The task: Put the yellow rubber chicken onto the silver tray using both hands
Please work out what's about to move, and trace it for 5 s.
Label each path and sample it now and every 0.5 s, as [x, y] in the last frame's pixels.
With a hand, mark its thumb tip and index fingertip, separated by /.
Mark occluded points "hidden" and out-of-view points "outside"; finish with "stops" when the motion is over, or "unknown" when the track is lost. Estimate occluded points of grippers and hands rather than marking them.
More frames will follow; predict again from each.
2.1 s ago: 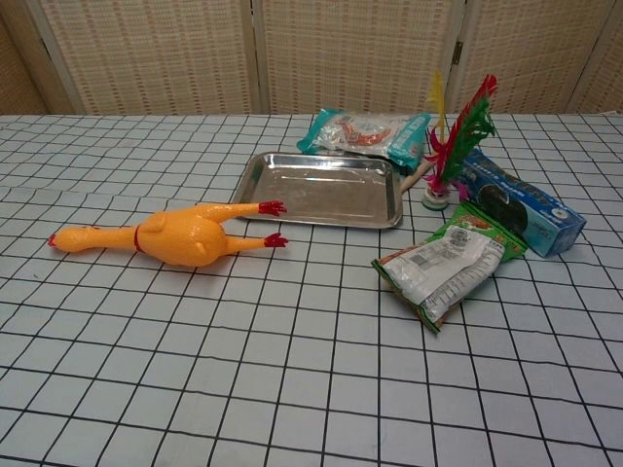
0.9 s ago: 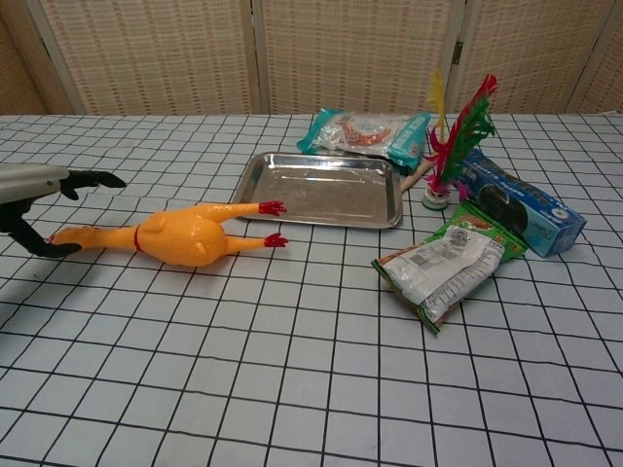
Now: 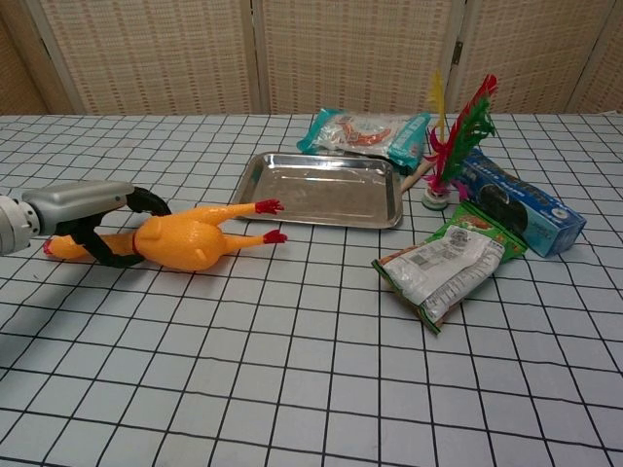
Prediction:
yellow rubber chicken: [169, 240] [180, 205] [197, 185] [205, 174] [204, 165] [212, 172] [213, 181] [214, 180] [213, 177] [211, 169] [210, 165]
left robot hand: [144, 257]/[171, 217] [156, 225]/[172, 185] [173, 205]/[190, 161] [182, 194]/[199, 149] [182, 185]/[199, 139] [189, 190]/[208, 147] [188, 193]/[209, 153] [189, 191]/[210, 151] [187, 189]/[208, 149] [187, 184]/[205, 142] [186, 182]/[203, 139]
right robot hand: outside outside [533, 173]/[472, 59] [446, 187]/[393, 85] [321, 202]/[284, 118] [286, 194]/[263, 113] [267, 200]/[243, 122] [255, 207]/[239, 143] [248, 202]/[238, 145] [254, 190]/[244, 134] [266, 179]/[248, 111]

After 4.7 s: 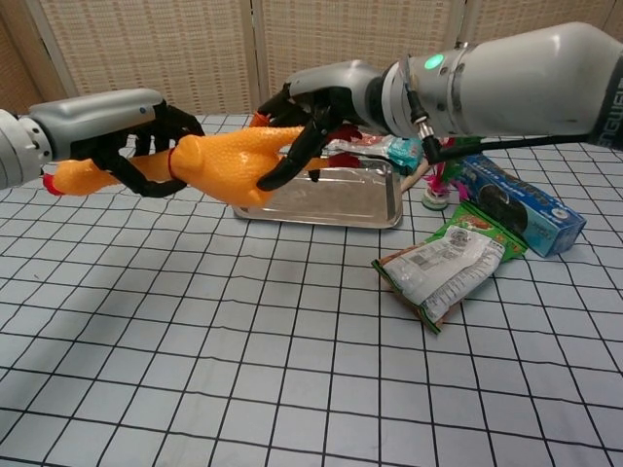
yellow rubber chicken: [211, 166] [209, 163] [219, 168] [217, 157] [209, 170] [229, 142] [254, 155] [305, 158] [312, 169] stops
wooden stick: [416, 175] [416, 175] [416, 175] [416, 175] [416, 175] [416, 175] [416, 175] [416, 175] [418, 183] [420, 189] [421, 190]
left robot hand: [187, 183]/[205, 140] [186, 182]/[201, 138] [193, 180]/[212, 139] [192, 174]/[209, 131] [180, 174]/[199, 137] [199, 150]/[208, 115] [227, 161]/[231, 132] [277, 169]/[278, 140] [296, 169]/[302, 131] [297, 159]/[310, 112] [283, 146]/[302, 92]
right robot hand: [258, 185]/[248, 129] [272, 175]/[248, 98] [262, 195]/[250, 137] [262, 179]/[252, 123] [294, 165]/[260, 82] [437, 91]/[405, 0] [477, 104]/[450, 19] [500, 77]/[472, 0] [537, 62]/[512, 0] [575, 55]/[553, 0] [599, 59]/[579, 0]

